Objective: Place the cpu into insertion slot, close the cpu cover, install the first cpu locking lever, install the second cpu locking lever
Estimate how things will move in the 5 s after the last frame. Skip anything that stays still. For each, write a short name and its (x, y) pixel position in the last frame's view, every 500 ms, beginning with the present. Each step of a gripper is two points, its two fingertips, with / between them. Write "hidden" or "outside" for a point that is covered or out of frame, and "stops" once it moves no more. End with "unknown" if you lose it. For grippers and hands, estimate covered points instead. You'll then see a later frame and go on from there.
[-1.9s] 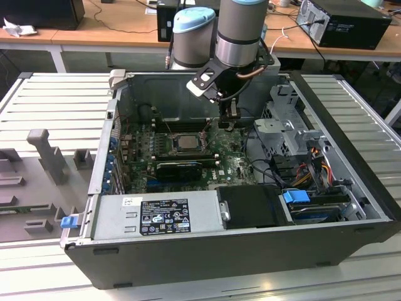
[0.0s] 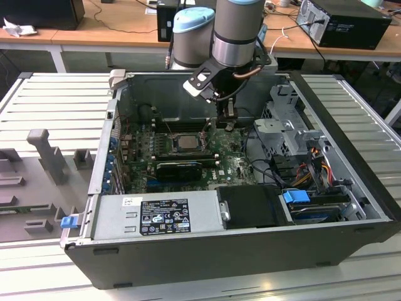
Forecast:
metal cpu cover: (206, 134) (205, 133) (205, 133) (204, 133) (203, 132) (202, 132) (194, 139) (189, 142) stops
gripper: (221, 129)/(221, 129) (220, 129)/(220, 129) (218, 129)/(218, 129) (216, 129)/(215, 129) (214, 129)/(214, 129) (211, 129)/(211, 129) (208, 129)/(208, 129) (204, 130)/(204, 130) (202, 133)/(202, 133) (196, 134)/(196, 134) (191, 134)/(191, 134)

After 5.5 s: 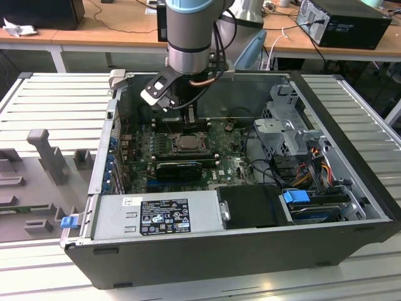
gripper: (187, 134)/(187, 134) (185, 134)/(185, 134) (186, 133)/(186, 133) (186, 132)/(186, 131) (186, 129)/(186, 129) (186, 123)/(186, 122) (186, 116)/(186, 115) stops

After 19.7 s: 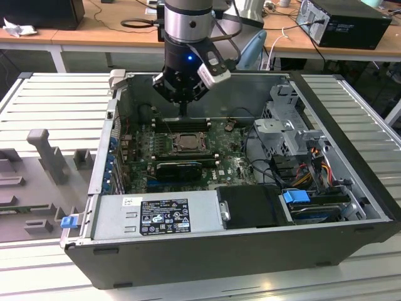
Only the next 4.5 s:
gripper: (182, 116)/(182, 116) (174, 116)/(174, 116) (173, 119)/(173, 119) (172, 121)/(172, 122) (172, 122)/(171, 122) (162, 124)/(161, 124) (155, 122)/(155, 122) (155, 119)/(155, 119) (160, 119)/(160, 119) (161, 119)/(161, 119)

